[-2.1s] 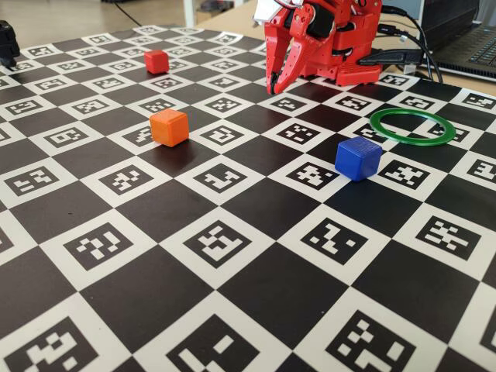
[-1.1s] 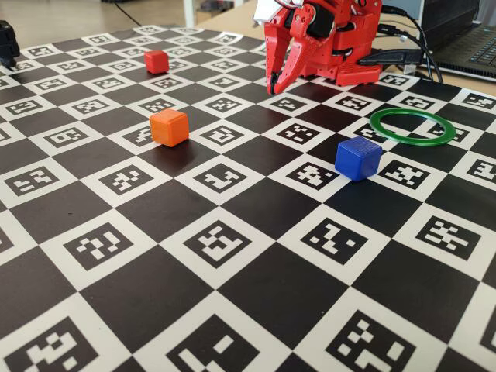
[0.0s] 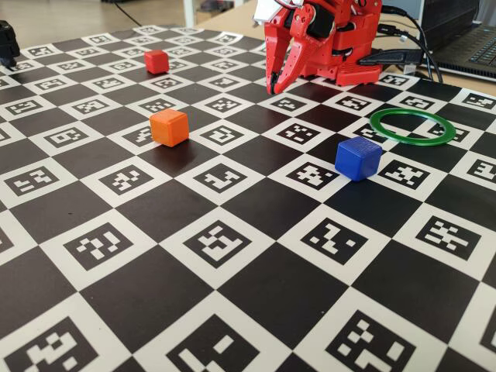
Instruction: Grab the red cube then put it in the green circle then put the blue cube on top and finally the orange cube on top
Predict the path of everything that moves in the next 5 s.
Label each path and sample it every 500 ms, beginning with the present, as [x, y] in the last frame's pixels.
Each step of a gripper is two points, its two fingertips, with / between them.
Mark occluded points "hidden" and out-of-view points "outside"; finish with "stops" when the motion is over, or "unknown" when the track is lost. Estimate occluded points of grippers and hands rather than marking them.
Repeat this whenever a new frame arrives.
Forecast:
red robot gripper: [277, 93]/[270, 94] [277, 93]/[271, 94] [273, 72]/[269, 72] [270, 57]/[267, 56] outside outside outside outside outside outside [128, 64]/[173, 59]

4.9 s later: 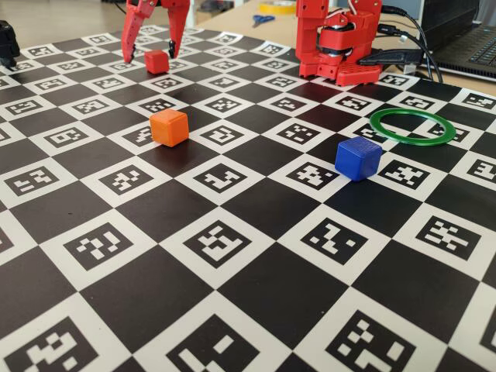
red cube: [157, 62] [157, 62] [158, 62] [160, 61] [164, 59] [159, 21] [175, 3] [223, 7] [285, 18] [339, 33] [376, 56]
red robot gripper: [128, 63]/[174, 58] [130, 71]/[172, 64] [146, 72]/[174, 66] [148, 73]/[174, 67] [153, 71]/[177, 64] [145, 32]/[174, 29] [159, 14]/[191, 12] [205, 20]/[238, 16] [269, 34]/[296, 29] [327, 51]/[346, 43] [369, 74]/[382, 65]

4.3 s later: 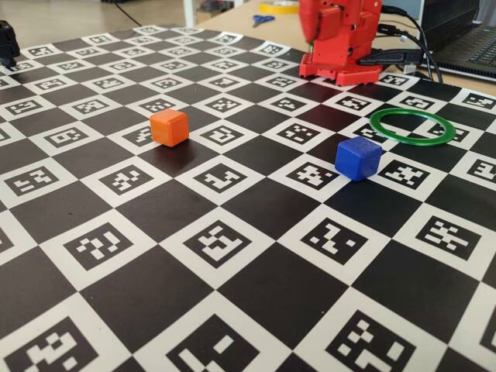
red cube: [324, 23] [361, 46] [399, 70] [428, 92] [420, 103] [418, 103] [426, 106] [421, 111] [419, 116] stops
red robot gripper: [310, 42]/[332, 34] [352, 65]/[368, 56] [394, 88]/[404, 78] [426, 111]/[432, 99] [414, 121]/[425, 109] [410, 121]/[423, 109] [420, 125]/[430, 112] [414, 129]/[426, 117] [412, 134]/[423, 122] [406, 136]/[419, 122] [406, 135]/[422, 120]

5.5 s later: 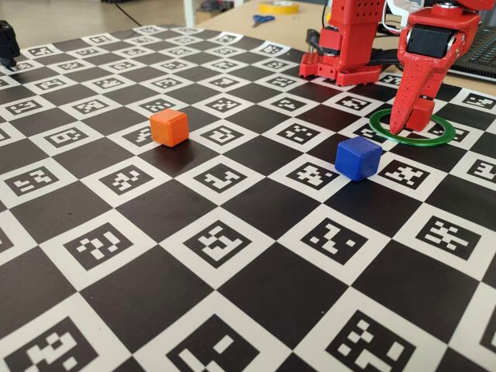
red robot gripper: [394, 134]/[421, 119] [392, 123]/[418, 108] [390, 113]/[416, 97] [388, 93]/[416, 80] [384, 60]/[427, 60] [379, 49]/[438, 53] [352, 81]/[417, 74] [342, 122]/[402, 105] [327, 150]/[384, 129] [324, 163]/[379, 142] [325, 174]/[377, 153]

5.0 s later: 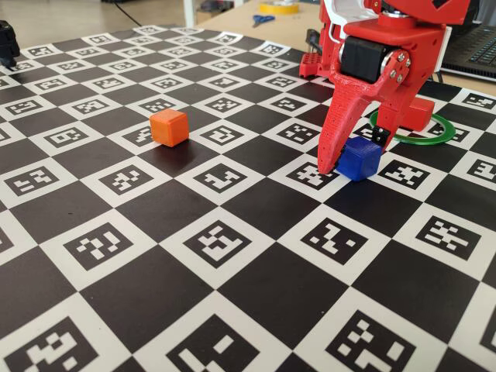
blue cube: [358, 159] [360, 159] [359, 159] [358, 139] [364, 93] [376, 62] [389, 49] [418, 53] [429, 67] [431, 75] [432, 80]
red robot gripper: [325, 174]/[377, 153] [334, 177]/[376, 155] [338, 178]/[374, 155] [337, 159]/[373, 135] [342, 113]/[378, 92] [355, 80]/[388, 62] [371, 67]/[400, 50] [401, 71]/[425, 55] [416, 85]/[435, 69] [420, 92]/[436, 76] [421, 98]/[436, 81]

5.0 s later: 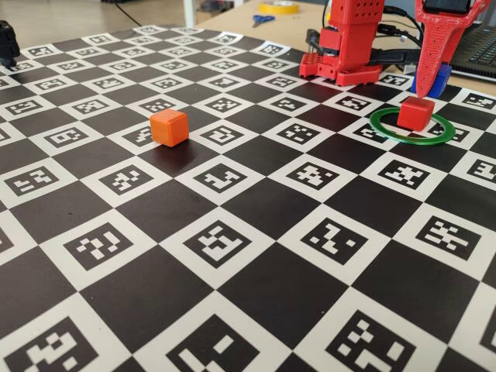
blue cube: [432, 80] [426, 85] [425, 87] [428, 86] [427, 86] [424, 88] stops
red robot gripper: [421, 98]/[436, 81] [416, 102]/[432, 84] [415, 104]/[431, 87] [418, 104]/[434, 86] [418, 104]/[433, 86] [413, 106]/[431, 88] [404, 106]/[430, 87] [395, 101]/[424, 83] [398, 82]/[440, 34] [390, 43]/[421, 12] [305, 33]/[339, 25]

